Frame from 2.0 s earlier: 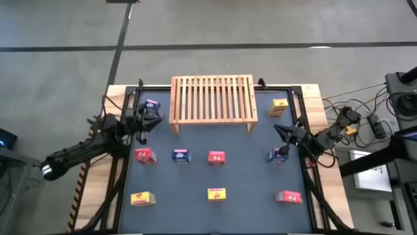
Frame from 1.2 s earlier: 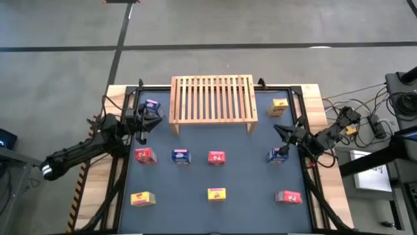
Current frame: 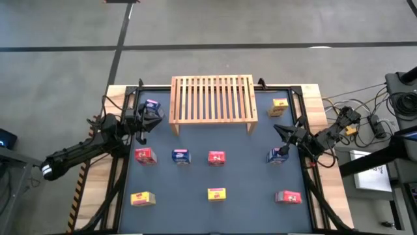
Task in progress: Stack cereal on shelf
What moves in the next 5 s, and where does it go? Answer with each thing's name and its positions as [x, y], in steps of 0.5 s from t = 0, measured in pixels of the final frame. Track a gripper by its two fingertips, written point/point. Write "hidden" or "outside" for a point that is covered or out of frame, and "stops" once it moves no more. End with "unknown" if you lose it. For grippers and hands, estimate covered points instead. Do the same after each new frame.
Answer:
robot's right gripper: [272, 128]/[272, 127] [272, 127]/[272, 127] [272, 127]/[272, 127] [271, 128]/[271, 128] [267, 148]/[267, 148] [277, 141]/[277, 140] [278, 134]/[278, 133] [271, 136]/[272, 133] [263, 146]/[264, 137] [258, 150]/[259, 142] [253, 159]/[254, 152]

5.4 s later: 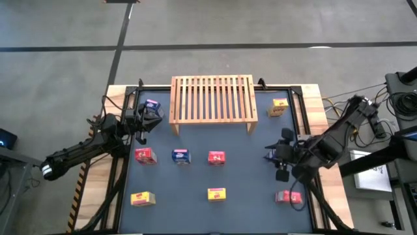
robot's right gripper: [264, 157]/[265, 149] [269, 156]/[271, 147] [273, 158]/[275, 149] [275, 160]/[276, 151] [278, 161]/[280, 149] [279, 158]/[283, 143] [280, 159]/[283, 144] [279, 160]/[282, 145] [279, 158]/[282, 143] [278, 161]/[280, 146] [278, 163]/[279, 149]

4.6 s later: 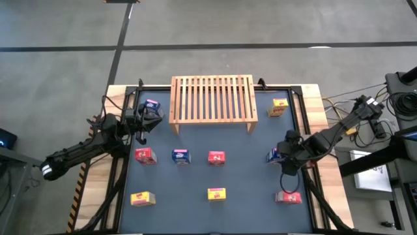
blue cereal box: [277, 155] [277, 155] [277, 155] [277, 155] [274, 156] [272, 155] [264, 148] [253, 137] [243, 126] [237, 114] [232, 102]
robot's right gripper: [278, 162]/[280, 147] [278, 163]/[279, 150] [278, 160]/[279, 152] [278, 160]/[278, 153] [276, 161]/[277, 153] [274, 160]/[274, 152] [266, 152]/[266, 144] [254, 137]/[256, 128] [245, 131]/[246, 122] [239, 118]/[241, 109] [234, 106]/[235, 98]

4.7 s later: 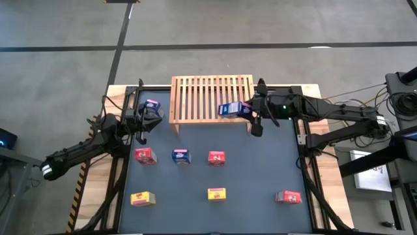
blue cereal box: [234, 110] [231, 97] [229, 86] [233, 78] [238, 74] stops
robot's right gripper: [237, 114]/[238, 105] [232, 99]/[233, 91] [230, 90]/[232, 82] [235, 82]/[237, 75] [241, 74]/[243, 67] [241, 77]/[242, 71] [241, 77]/[242, 71] [240, 78]/[242, 71] stops

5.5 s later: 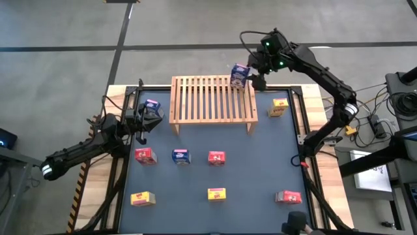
robot's right gripper: [246, 78]/[248, 67] [248, 79]/[251, 68] [249, 77]/[253, 67] [248, 84]/[253, 74] [248, 86]/[253, 77] [248, 86]/[254, 78] [251, 90]/[256, 82] [249, 98]/[252, 90] [244, 101]/[246, 93] stops

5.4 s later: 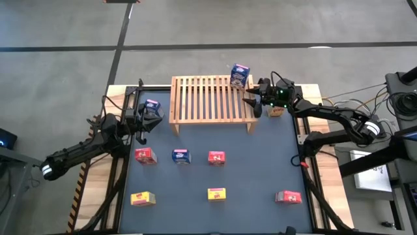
robot's right gripper: [242, 98]/[246, 90] [241, 99]/[244, 91] [240, 97]/[242, 90] [240, 95]/[243, 88] [241, 94]/[244, 86] [247, 102]/[250, 93] [252, 114]/[254, 104] [248, 117]/[251, 107] [244, 116]/[246, 107] stops

